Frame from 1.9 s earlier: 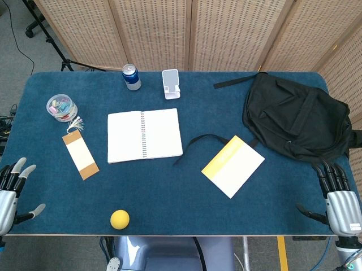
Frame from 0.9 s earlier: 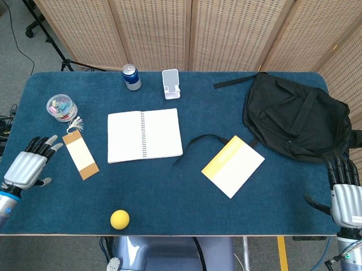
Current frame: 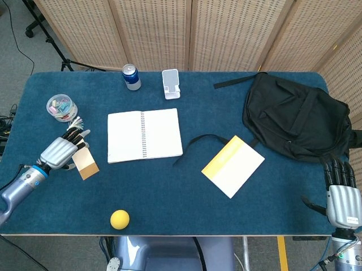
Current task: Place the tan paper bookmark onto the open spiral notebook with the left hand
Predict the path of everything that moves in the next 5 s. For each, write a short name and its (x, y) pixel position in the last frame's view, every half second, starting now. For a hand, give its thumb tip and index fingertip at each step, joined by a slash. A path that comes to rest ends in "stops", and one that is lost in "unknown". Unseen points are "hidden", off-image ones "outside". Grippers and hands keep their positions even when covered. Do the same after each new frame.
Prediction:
tan paper bookmark with tassel: (80, 153) (80, 153) (80, 153) (80, 153) (80, 152) (85, 133) (116, 112) (139, 123) (147, 130) (150, 133) (150, 133)
left robot hand: (76, 165)/(88, 146) (74, 167)/(87, 147) (75, 166)/(89, 147) (76, 166)/(90, 147) (78, 164)/(90, 147) (83, 144)/(96, 128) (115, 122)/(129, 109) (137, 131)/(150, 120) (145, 137)/(158, 128) (149, 141)/(162, 132) (150, 141)/(163, 132)
right robot hand: (301, 196)/(322, 158) (303, 195)/(324, 156) (302, 195)/(323, 155) (302, 195)/(323, 156) (302, 195)/(323, 156) (304, 195)/(325, 155) (309, 190)/(333, 153) (313, 187)/(339, 151) stops

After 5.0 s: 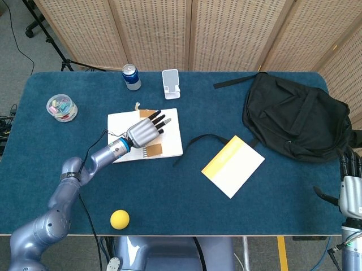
left robot hand: (150, 141)/(163, 132) (150, 142)/(170, 128) (148, 143)/(170, 126) (142, 159)/(159, 146) (139, 163)/(155, 150) (140, 165)/(156, 153) (138, 166)/(154, 154) (138, 167)/(154, 155) (138, 166)/(154, 154) (131, 166)/(148, 145) (93, 171)/(98, 135)
right robot hand: (314, 187)/(338, 150) (313, 187)/(339, 150) (312, 188)/(337, 150) (309, 190)/(333, 152) (308, 190)/(332, 153) (309, 190)/(333, 152) (309, 190)/(333, 153) (309, 190)/(333, 153) (310, 190)/(334, 153) (309, 191)/(333, 154) (304, 193)/(327, 156)

